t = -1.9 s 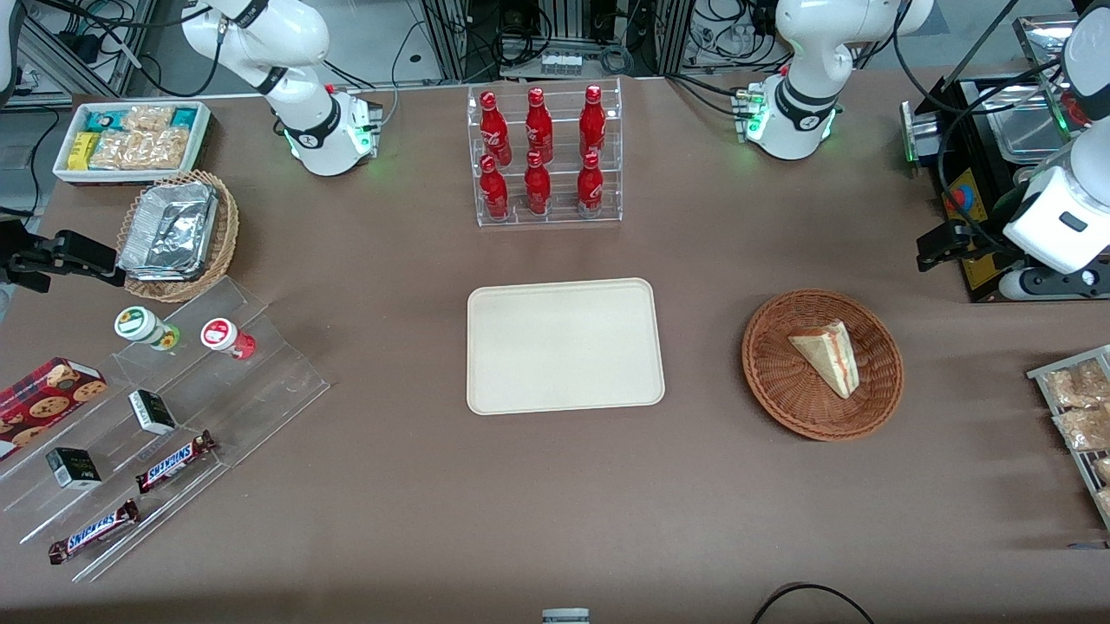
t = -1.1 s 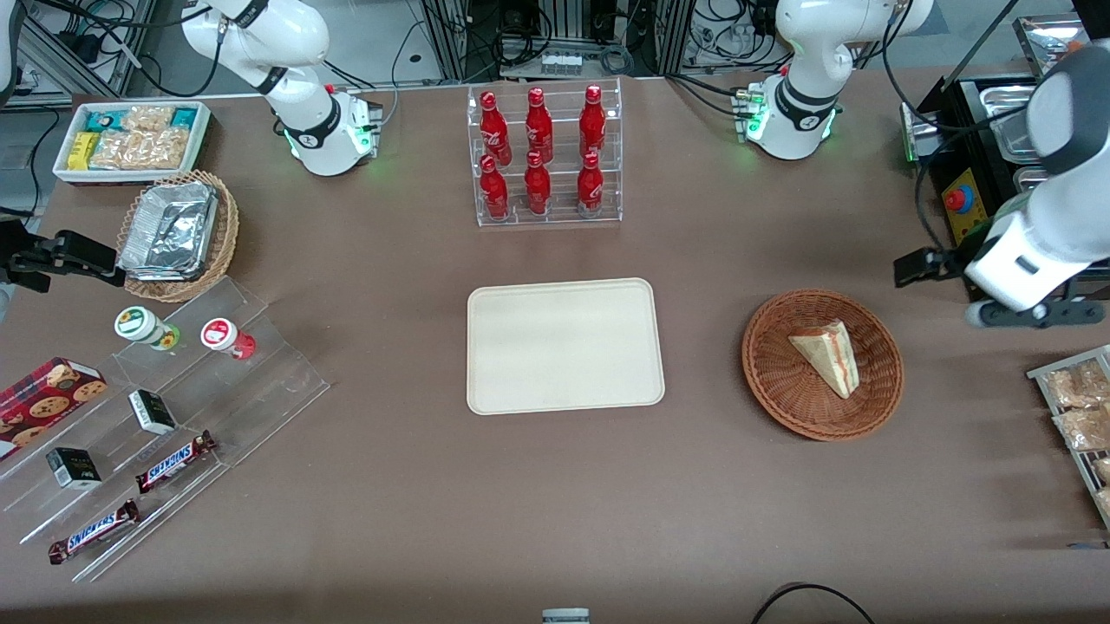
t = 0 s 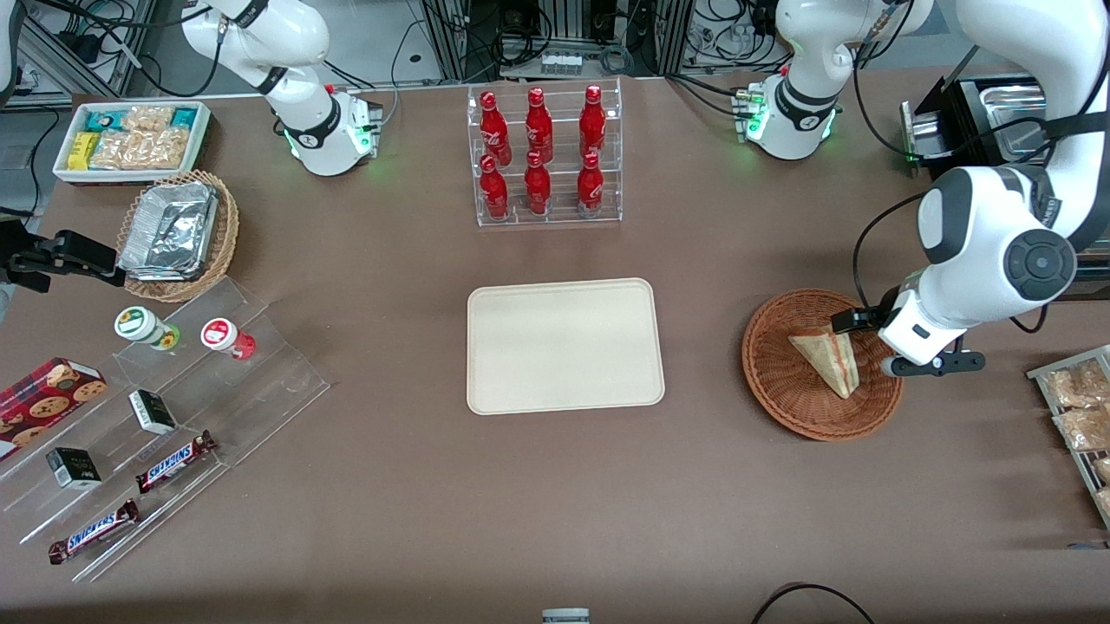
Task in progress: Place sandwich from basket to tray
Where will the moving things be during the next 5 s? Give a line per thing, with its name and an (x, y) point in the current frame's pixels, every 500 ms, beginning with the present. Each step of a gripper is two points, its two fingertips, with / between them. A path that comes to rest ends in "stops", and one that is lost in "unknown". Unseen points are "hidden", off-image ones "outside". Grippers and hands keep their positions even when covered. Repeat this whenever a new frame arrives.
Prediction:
triangular sandwich: (829, 355) (829, 359) (829, 359) (829, 359) (829, 359) (809, 352) (789, 344) (745, 340) (662, 343) (598, 347) (575, 352)
gripper: (839, 329)/(892, 324) (831, 338)/(876, 319) (828, 348)/(867, 323) (821, 349)/(857, 322) (815, 353)/(849, 328) (819, 351)/(835, 338) (818, 331)/(828, 326) (743, 314)/(751, 312) (658, 314)/(667, 313) (587, 315)/(596, 314) (573, 329)/(581, 328)

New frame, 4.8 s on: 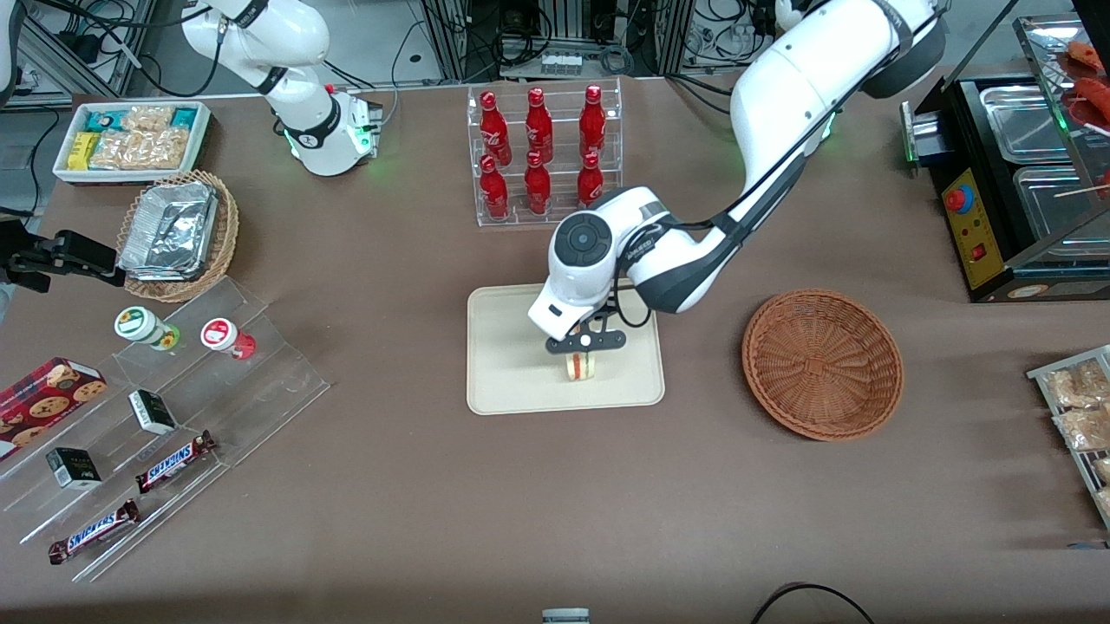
triangular sandwich: (579, 352) (567, 352) (559, 350) stops
gripper: (574, 323)/(583, 323) (560, 328)/(568, 328) (556, 325)/(563, 324) (554, 323)/(562, 323) (550, 325)/(565, 323) (538, 328)/(583, 323) (534, 326)/(580, 320) (532, 313)/(584, 305) (585, 321)/(639, 322) (654, 331)/(713, 337) (716, 331)/(776, 344)

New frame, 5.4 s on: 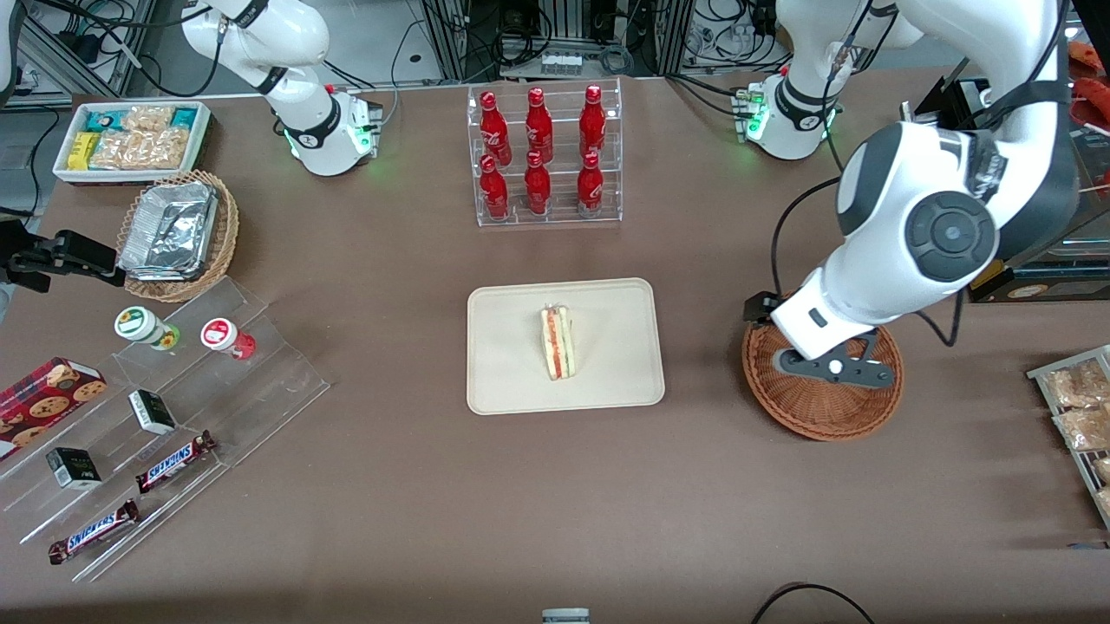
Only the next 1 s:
gripper: (757, 324)/(819, 333) (782, 305)/(845, 312) (833, 285)/(896, 288)

